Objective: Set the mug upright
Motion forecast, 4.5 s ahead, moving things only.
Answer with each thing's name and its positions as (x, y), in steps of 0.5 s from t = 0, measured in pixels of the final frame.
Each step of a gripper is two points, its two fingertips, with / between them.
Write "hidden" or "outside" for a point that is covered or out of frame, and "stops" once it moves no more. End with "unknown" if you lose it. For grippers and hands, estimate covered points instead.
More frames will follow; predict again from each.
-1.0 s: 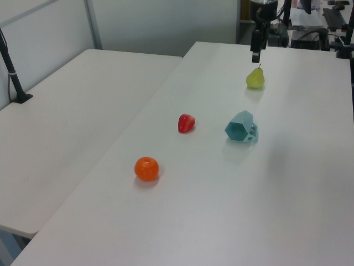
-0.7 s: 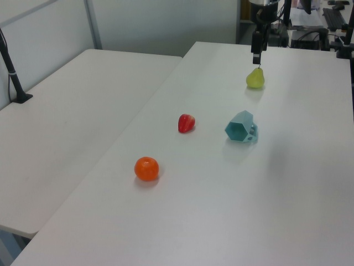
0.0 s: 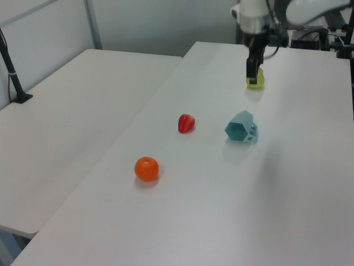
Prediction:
teal hexagonal mug: (242, 127) (242, 127) (242, 127) (242, 127) (244, 122) (245, 117) (241, 125) (226, 131) (226, 136) (226, 136)
gripper: (260, 64)/(254, 82) (250, 89)/(245, 113) (247, 110)/(242, 135) (249, 112)/(245, 129) (248, 113)/(247, 117) (251, 105)/(250, 107) (244, 115)/(243, 117) (228, 123)/(227, 125) (229, 116)/(224, 127) (245, 77)/(237, 90)

